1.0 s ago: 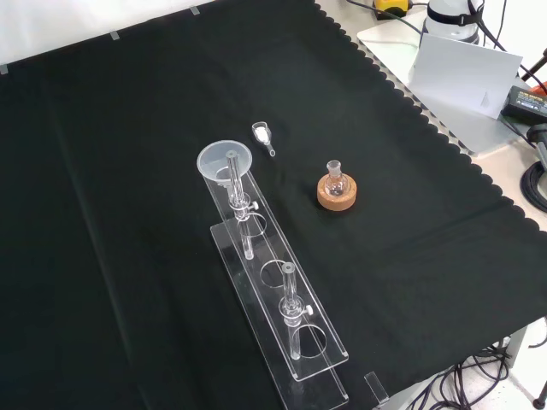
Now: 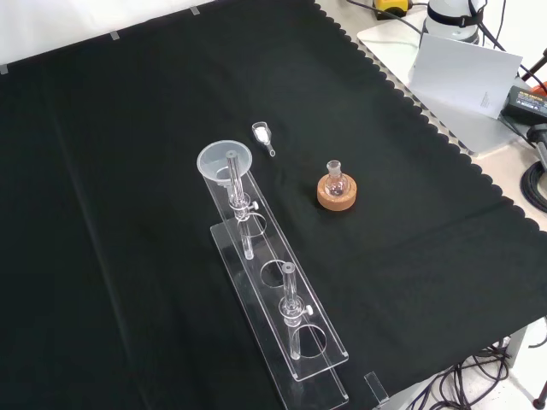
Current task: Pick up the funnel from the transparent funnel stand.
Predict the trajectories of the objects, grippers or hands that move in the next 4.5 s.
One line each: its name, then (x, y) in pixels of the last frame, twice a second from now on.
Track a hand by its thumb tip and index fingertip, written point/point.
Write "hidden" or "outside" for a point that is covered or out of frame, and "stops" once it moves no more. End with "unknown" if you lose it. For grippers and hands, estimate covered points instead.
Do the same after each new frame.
five-fingered robot hand: outside outside outside (302, 84)/(197, 70) (276, 123)/(175, 110) (265, 152)/(168, 138) (265, 168)/(172, 156) (266, 183)/(178, 173) (264, 188)/(188, 181) (260, 181)/(203, 178)

